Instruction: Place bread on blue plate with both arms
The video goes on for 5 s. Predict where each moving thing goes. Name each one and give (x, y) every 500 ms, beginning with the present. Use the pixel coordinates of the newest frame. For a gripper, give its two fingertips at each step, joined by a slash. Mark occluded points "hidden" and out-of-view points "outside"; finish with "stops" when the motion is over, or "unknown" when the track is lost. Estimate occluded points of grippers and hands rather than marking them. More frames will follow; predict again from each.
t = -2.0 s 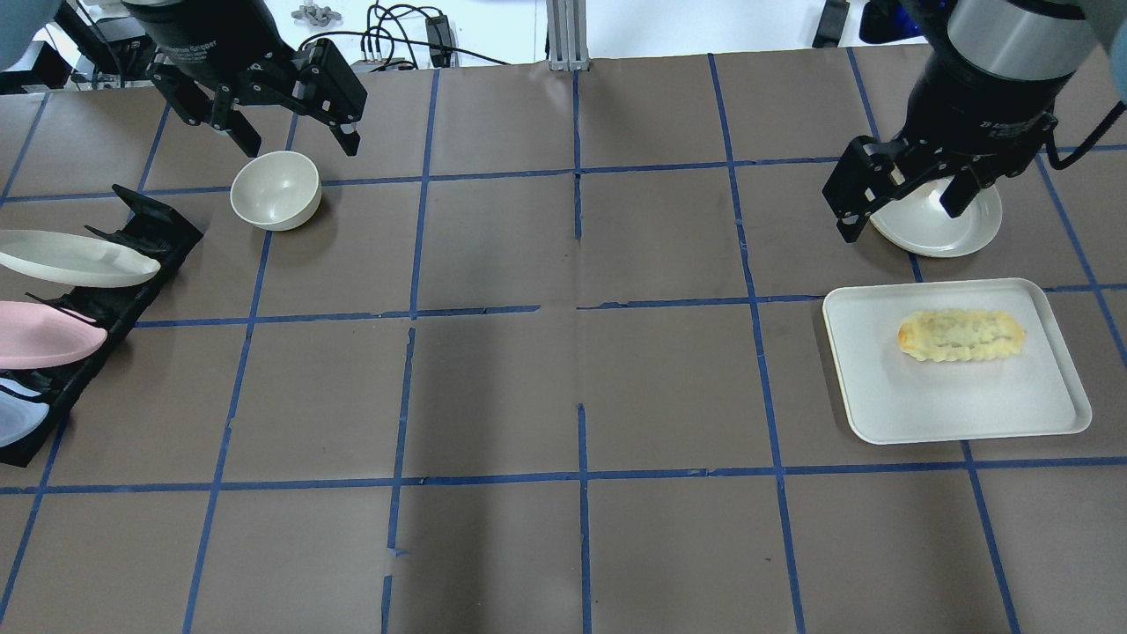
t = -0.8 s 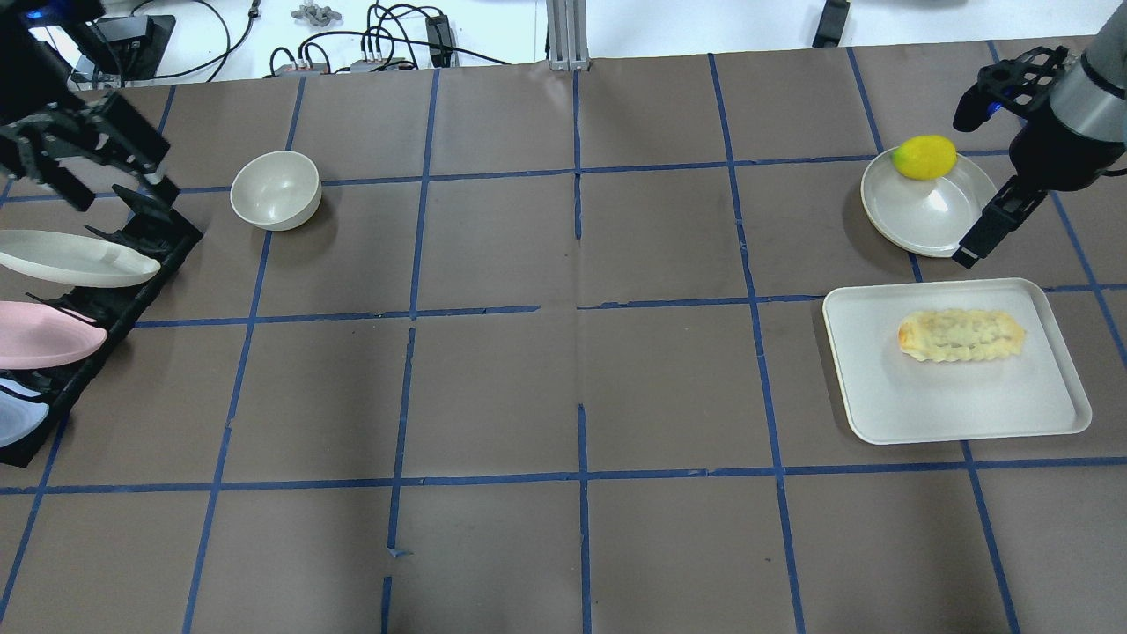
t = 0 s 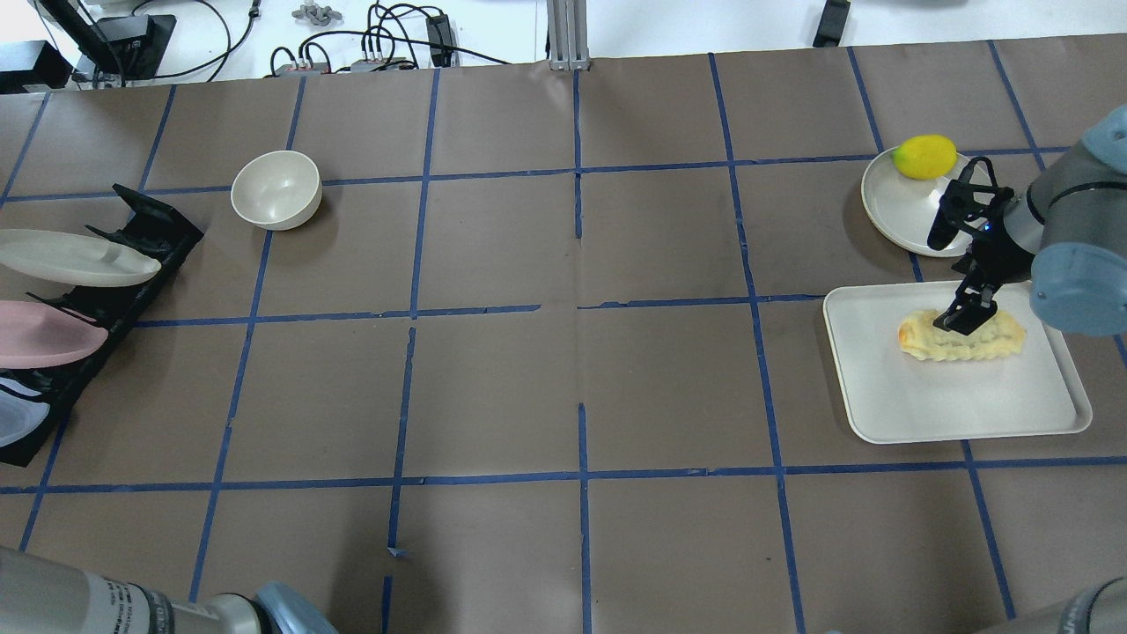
yellow bread: (961, 335) (961, 339) (961, 335) (963, 331) (981, 303) (1009, 243) (1020, 182) (985, 158) (968, 160) (953, 167) (939, 173)
robot's right gripper: (941, 323)/(960, 272) (937, 350)/(953, 299) (936, 353)/(952, 305) (941, 335)/(946, 322) (958, 305)/(961, 299) (985, 242)/(987, 237) (989, 185)/(992, 179) (954, 161)/(957, 155) (923, 161)/(926, 155) (908, 169)/(911, 163) (906, 174)/(909, 168)

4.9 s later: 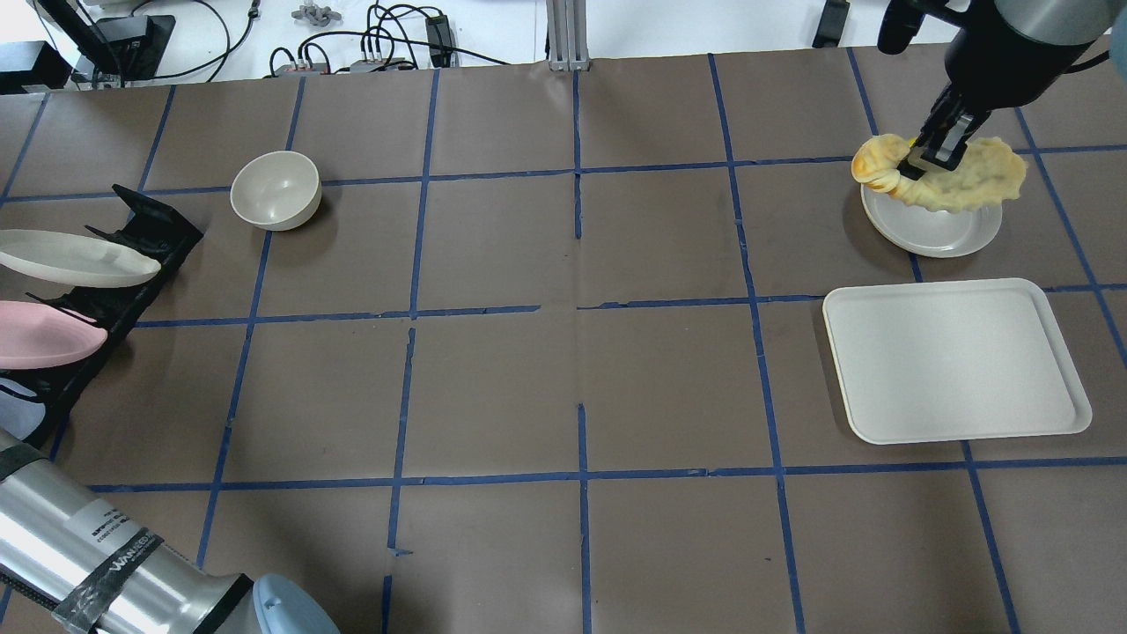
yellow bread: (940, 173) (936, 175) (934, 176) (923, 182) (904, 191) (892, 198) (891, 199) (893, 200) (908, 199) (920, 199) (924, 201)
blue plate: (3, 410) (1, 403) hidden hidden hidden hidden hidden (3, 232) (21, 219) (70, 224) (207, 226)
robot's left gripper: outside outside outside outside outside outside outside outside outside outside (155, 206)/(158, 205)
robot's right gripper: (907, 173)/(910, 167) (904, 176)/(907, 169) (902, 179)/(905, 173) (902, 180)/(905, 174) (874, 189)/(878, 183) (854, 197)/(859, 191) (856, 198)/(860, 192) (858, 199)/(862, 194) (871, 199)/(875, 193) (889, 199)/(893, 193) (890, 200)/(893, 194)

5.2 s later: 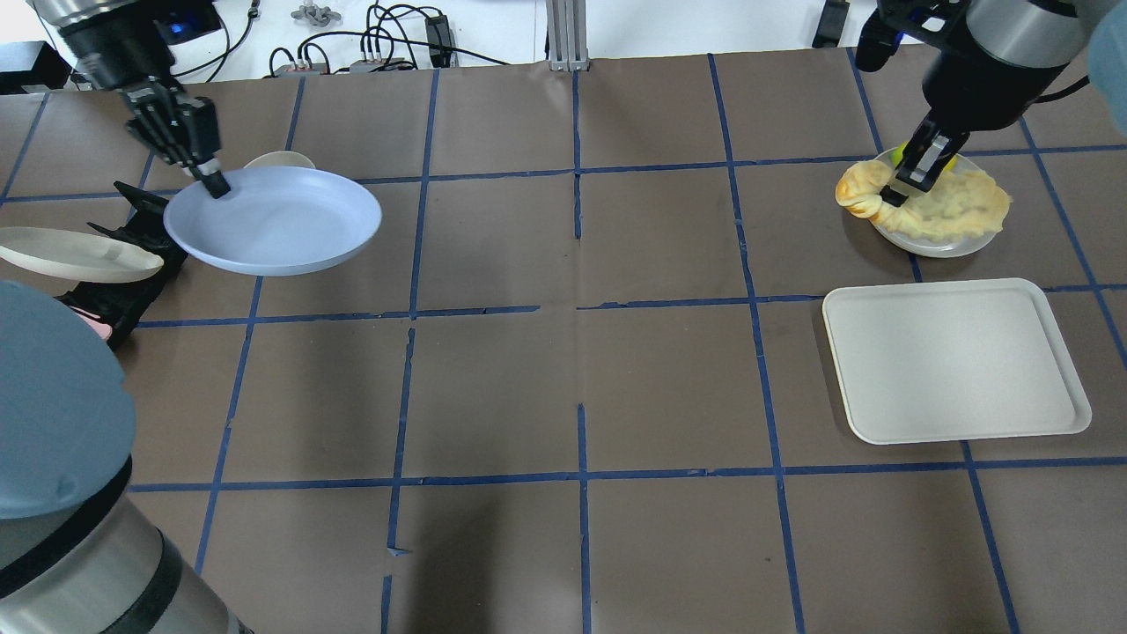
yellow bread: (924, 201) (926, 202) (929, 203) (929, 202) (899, 199) (836, 201) (771, 202) (683, 228) (595, 253) (587, 264) (576, 263)
blue plate: (273, 220) (471, 223) (555, 227) (569, 250) (569, 284) stops
robot's left gripper: (225, 198)/(227, 197) (412, 206)/(415, 205) (488, 217)/(491, 216) (501, 238)/(504, 237) (500, 275)/(507, 273) (483, 278)/(515, 270) (423, 257)/(483, 242) (331, 228)/(399, 219) (265, 209)/(340, 203) (287, 184)/(365, 177) (305, 168)/(384, 164)
robot's right gripper: (889, 200)/(893, 194) (891, 202)/(894, 197) (893, 202)/(896, 196) (901, 202)/(905, 197) (860, 197)/(864, 192) (815, 201)/(819, 196) (729, 185)/(734, 180) (592, 205)/(596, 200) (558, 245)/(562, 240) (566, 266)/(572, 258) (555, 265)/(579, 234)

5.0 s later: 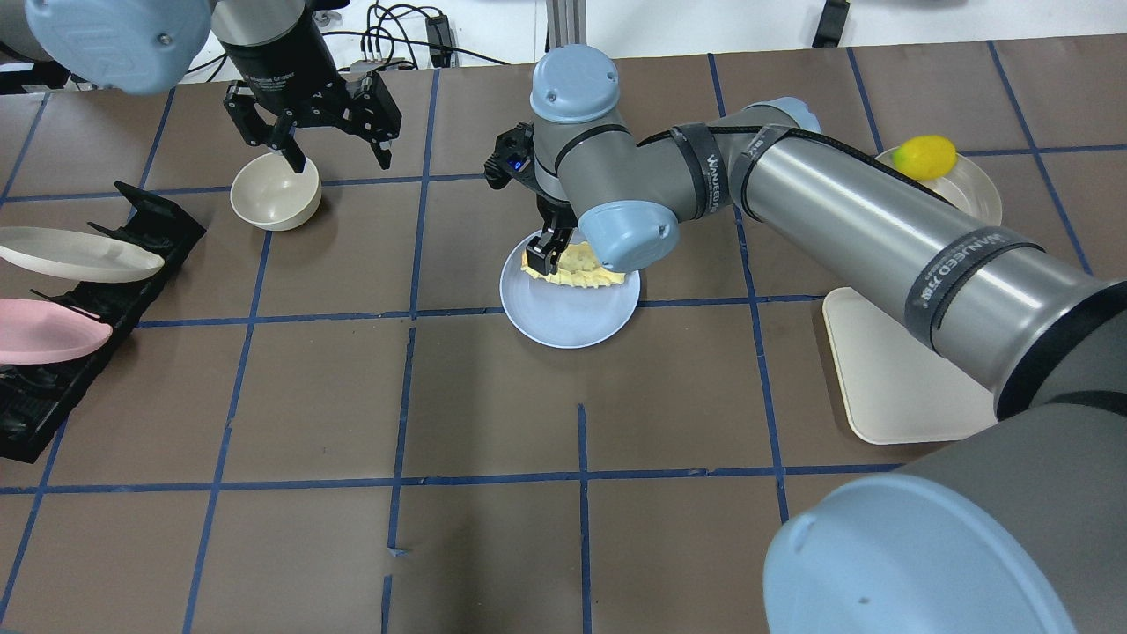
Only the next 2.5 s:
robot's left gripper: (305, 168)/(384, 164) (304, 155)/(384, 150) (297, 143)/(380, 138) stops
robot's right gripper: (555, 266)/(580, 232) (593, 232)/(628, 183) (738, 195)/(783, 147) (879, 186)/(932, 137) (874, 205)/(930, 153) (824, 222)/(883, 172)

